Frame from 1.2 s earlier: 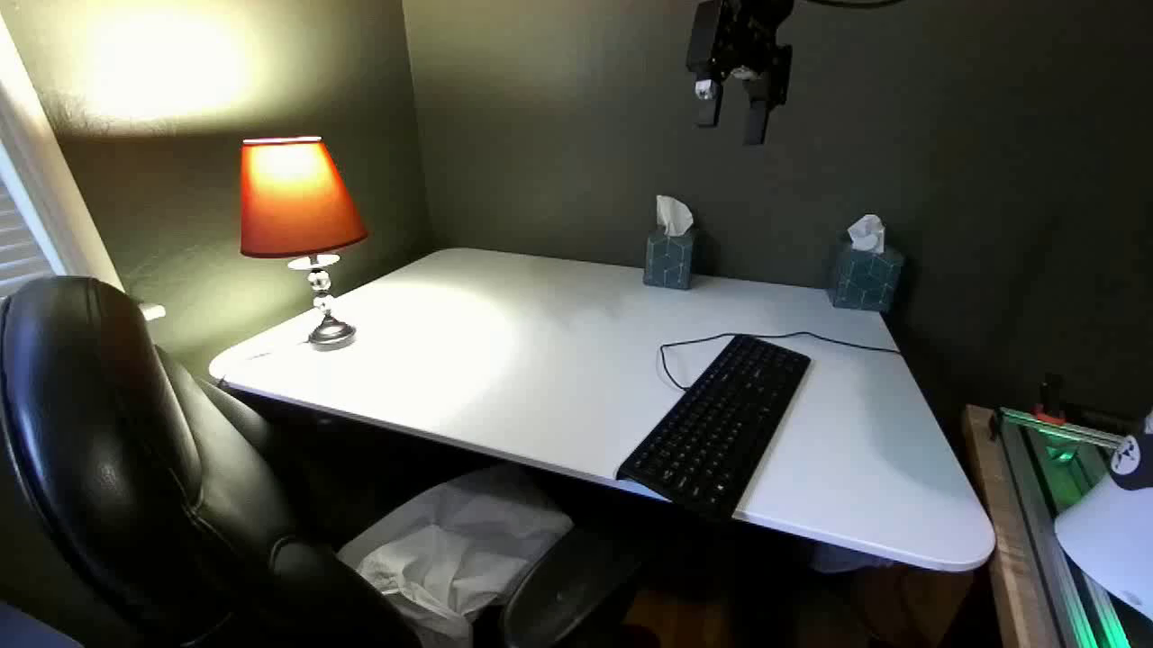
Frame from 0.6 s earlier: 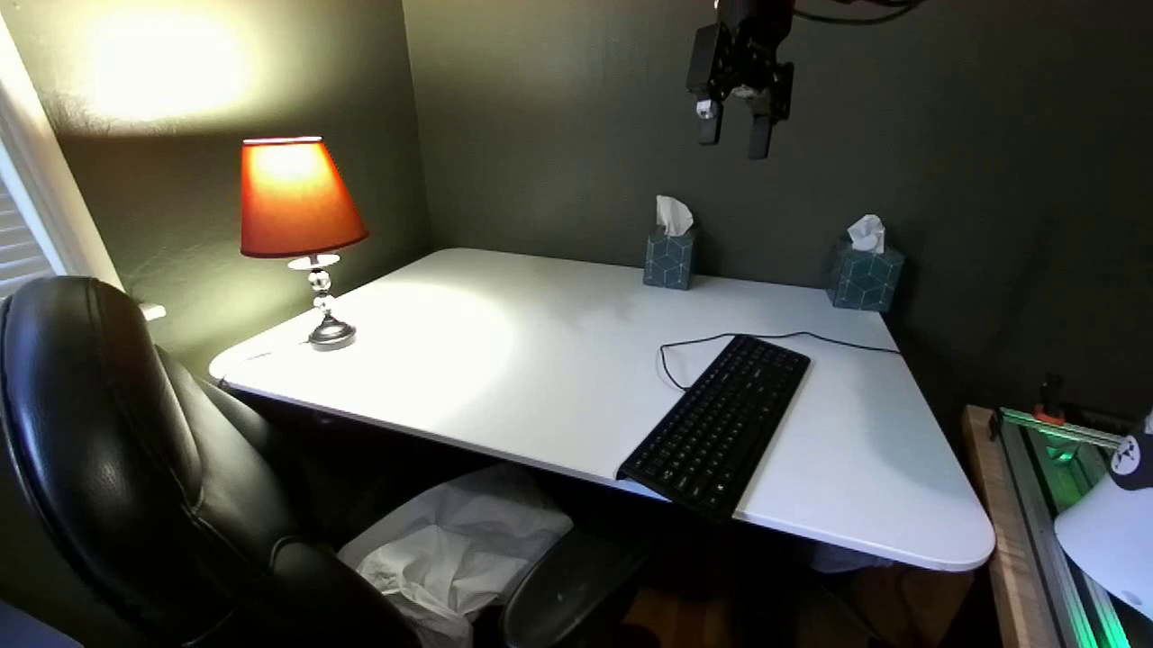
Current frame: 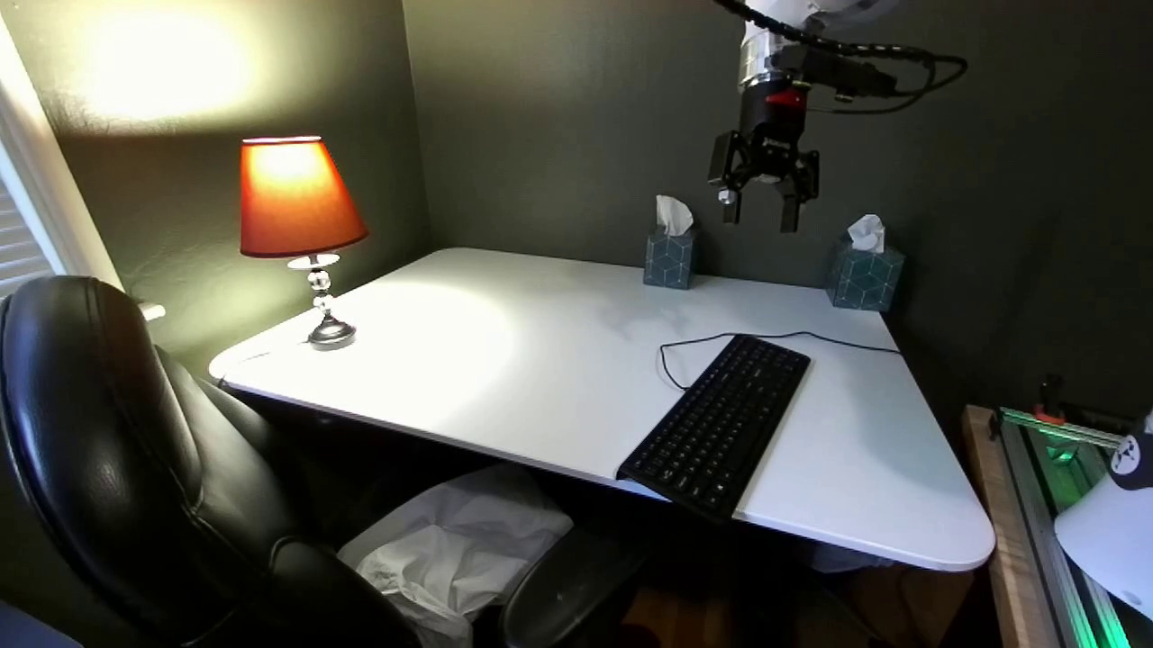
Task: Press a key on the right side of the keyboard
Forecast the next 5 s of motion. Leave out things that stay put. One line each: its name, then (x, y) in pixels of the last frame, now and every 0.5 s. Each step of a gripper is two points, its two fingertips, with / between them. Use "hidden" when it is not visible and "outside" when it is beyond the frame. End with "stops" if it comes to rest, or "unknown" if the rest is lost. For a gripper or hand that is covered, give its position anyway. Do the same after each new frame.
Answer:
gripper: (788, 233)/(735, 227) (777, 276)/(721, 263) (772, 308)/(732, 300) (761, 325)/(754, 324) (764, 333)/(764, 333) (764, 340)/(763, 340) (761, 342)/(760, 342) (746, 354)/(745, 354) stops

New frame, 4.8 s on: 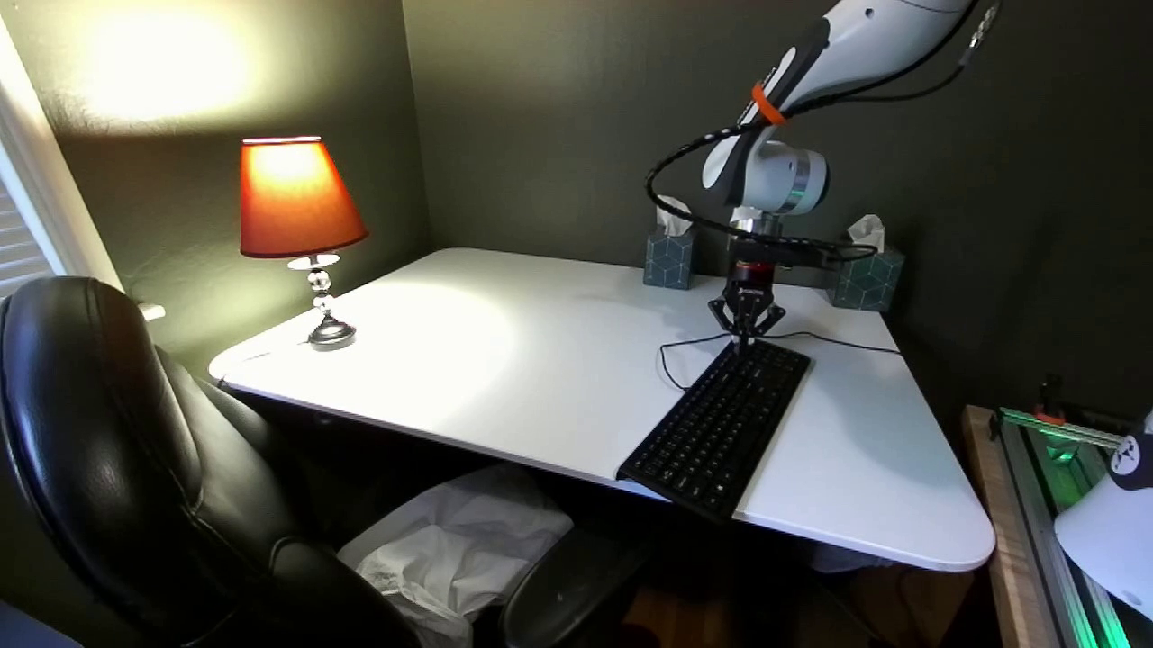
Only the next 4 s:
gripper: (742, 359)/(741, 359) (743, 359)/(743, 359) (743, 360)/(742, 359) (741, 361)/(741, 361) (741, 362)/(741, 362) (740, 360)/(740, 360) (744, 354)/(732, 353) (755, 348)/(715, 346) (764, 336)/(717, 337)

